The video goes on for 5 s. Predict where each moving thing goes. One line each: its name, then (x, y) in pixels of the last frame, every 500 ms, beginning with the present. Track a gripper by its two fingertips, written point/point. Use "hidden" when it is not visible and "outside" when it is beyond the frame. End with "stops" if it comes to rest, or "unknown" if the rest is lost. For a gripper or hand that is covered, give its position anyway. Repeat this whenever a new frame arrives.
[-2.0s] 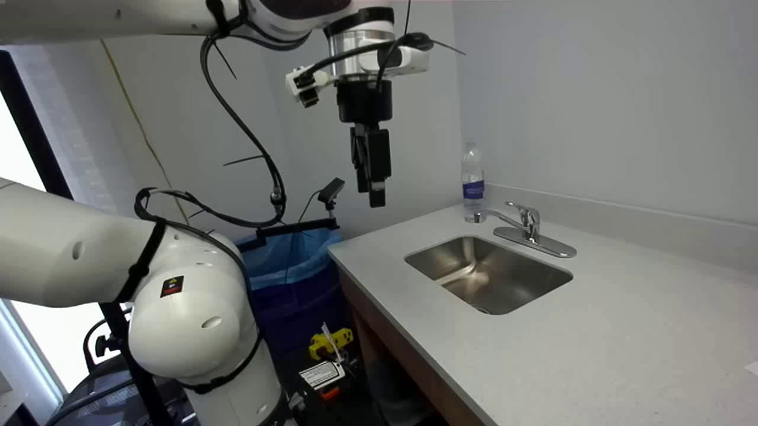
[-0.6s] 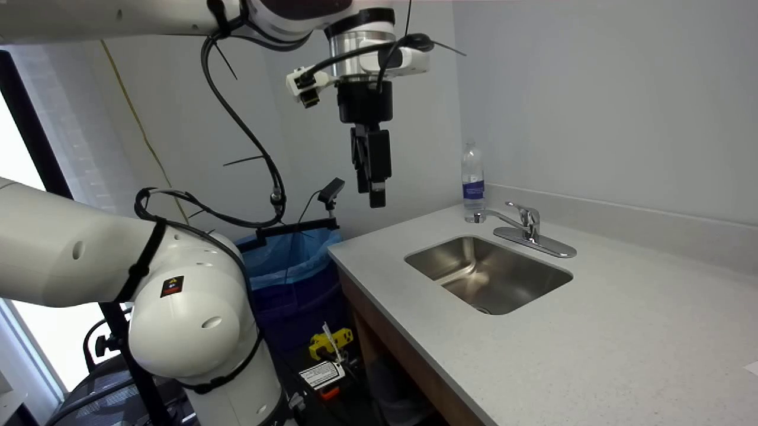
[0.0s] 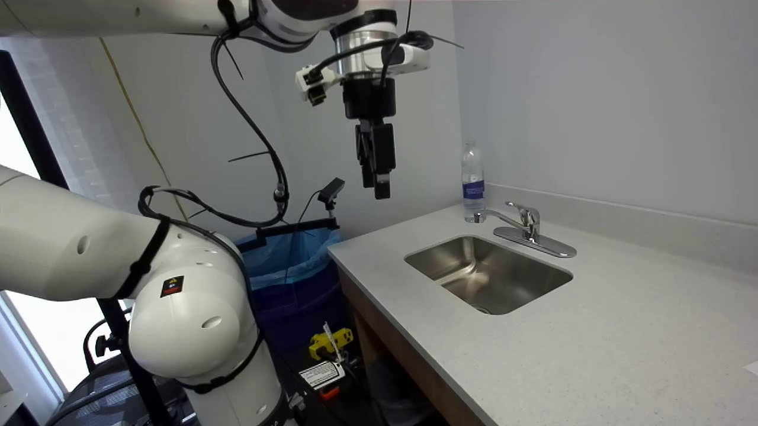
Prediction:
gripper: (383, 198)/(372, 188) (419, 187)/(407, 178) (455, 196)/(442, 185) (471, 203)/(458, 192) (471, 201)/(458, 191) (471, 202)/(459, 191) (477, 213)/(463, 202) (499, 221)/(484, 212) (509, 227)/(495, 220) (508, 229)/(494, 222) (500, 227)/(486, 220)

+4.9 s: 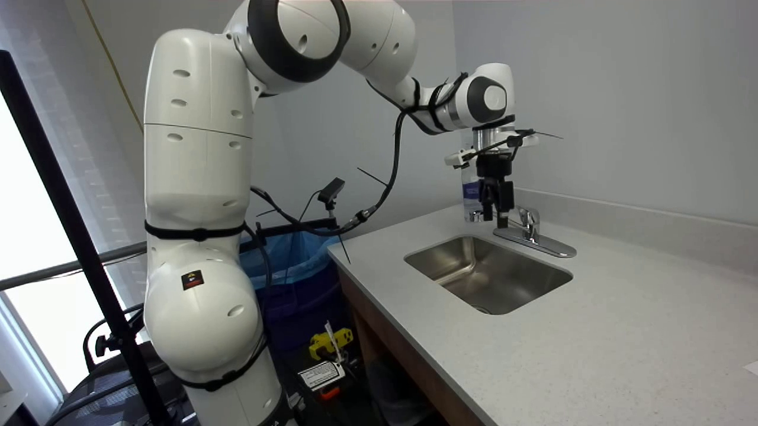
gripper: (502, 228)/(489, 221) (477, 222)/(465, 214) (466, 216)/(455, 208) (461, 211)/(452, 202) (464, 197)/(455, 187) (465, 197)/(456, 187) (480, 208)/(473, 198) (489, 211)/(482, 201) (498, 217)/(489, 211) (483, 220)/(475, 217) (458, 220)/(453, 213)

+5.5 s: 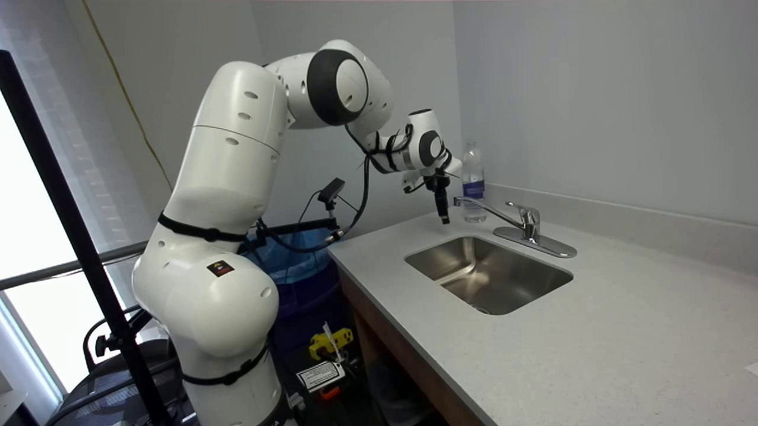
gripper: (446, 222)/(445, 208) (450, 221)/(449, 208) (453, 215)/(454, 203) (454, 210)/(457, 197) (463, 207)/(466, 194) (461, 209)/(464, 197) (455, 207)/(458, 195) (459, 193)/(461, 182) (477, 178)/(477, 166) (493, 176)/(490, 163) (514, 175)/(508, 161)

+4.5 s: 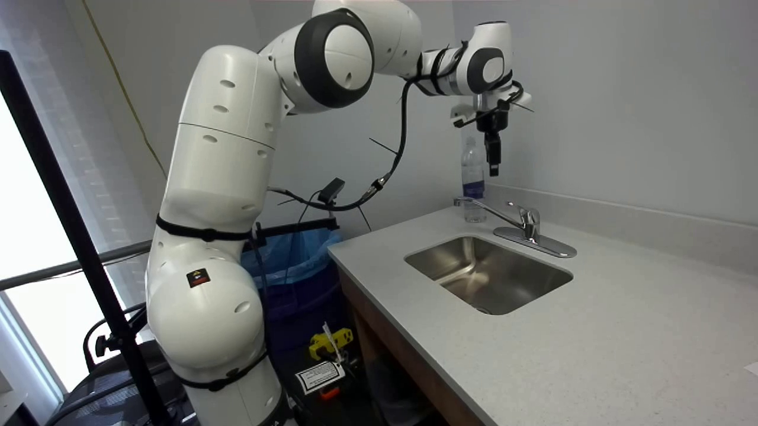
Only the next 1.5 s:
gripper: (494, 176)/(491, 162) (516, 175)/(509, 161) (526, 177)/(516, 162) (525, 177)/(515, 162)

